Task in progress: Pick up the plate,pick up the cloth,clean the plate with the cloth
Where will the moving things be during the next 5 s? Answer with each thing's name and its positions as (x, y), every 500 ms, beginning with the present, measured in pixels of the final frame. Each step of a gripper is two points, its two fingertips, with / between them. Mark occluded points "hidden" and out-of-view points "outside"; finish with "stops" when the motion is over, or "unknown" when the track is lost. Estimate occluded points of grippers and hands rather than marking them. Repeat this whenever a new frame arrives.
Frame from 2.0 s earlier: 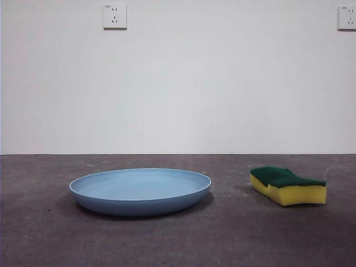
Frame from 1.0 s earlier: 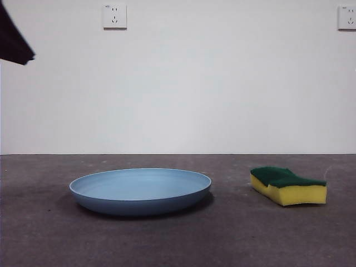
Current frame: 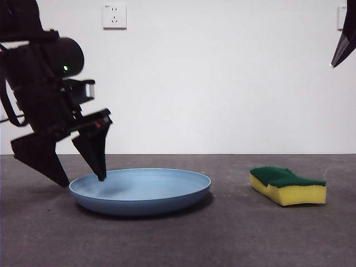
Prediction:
blue plate: (140, 191) (140, 191) (134, 164) (120, 111) (118, 115) (121, 118) (140, 133) (179, 133) (175, 130) (175, 130) (183, 126)
yellow and green sponge: (288, 186) (288, 186) (288, 186) (288, 186) (289, 187) (274, 170) (199, 103) (164, 109) (232, 149) (187, 111) (209, 140)
left gripper: (66, 185)/(102, 179) (85, 192)/(94, 189) (83, 143)/(90, 144) (69, 89)/(75, 92) (67, 92)/(74, 95) (70, 95)/(76, 98) (86, 108)/(94, 110) (120, 101)/(127, 104) (116, 100)/(123, 102) (113, 104)/(120, 107) (120, 99)/(127, 101)
right gripper: (332, 67)/(355, 70) (332, 67)/(355, 70) (304, 75)/(351, 79) (266, 151)/(319, 153) (269, 189)/(309, 183) (269, 169)/(277, 167) (200, 98)/(208, 98) (163, 107)/(171, 106) (229, 150)/(238, 145) (189, 112)/(197, 110) (206, 143)/(214, 139)

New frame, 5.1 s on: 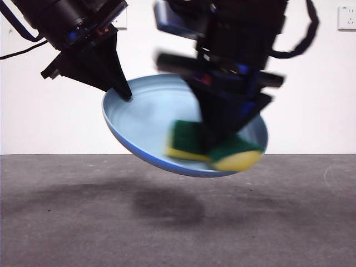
blue plate: (185, 126) (171, 130) (163, 127) (135, 174) (128, 191) stops
yellow and green sponge: (214, 146) (198, 116) (164, 107) (197, 40) (248, 55) (264, 164) (276, 186) stops
left gripper: (121, 98)/(128, 100) (106, 106)/(114, 109) (106, 107)/(113, 109) (83, 149)/(94, 151) (70, 149)/(96, 151) (51, 51)/(94, 47) (22, 20)/(69, 14) (21, 19)/(62, 14) (26, 42)/(47, 37) (27, 76)/(31, 71) (19, 102)/(23, 96)
right gripper: (210, 149)/(218, 145) (198, 117)/(205, 114) (162, 107)/(171, 106) (194, 35)/(203, 35) (243, 52)/(252, 50) (260, 162)/(268, 159) (256, 195)/(287, 181) (242, 155)/(287, 151) (259, 94)/(283, 96) (285, 50)/(289, 55) (299, 49)/(303, 54)

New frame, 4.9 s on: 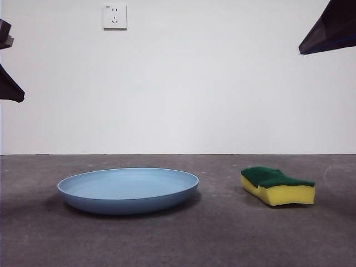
right gripper: (299, 48)/(303, 54) (299, 49)/(303, 55) (299, 49)/(303, 55) (299, 49)/(303, 55) (299, 49)/(303, 55) (299, 49)/(303, 55) (326, 44)/(329, 50) outside outside outside outside

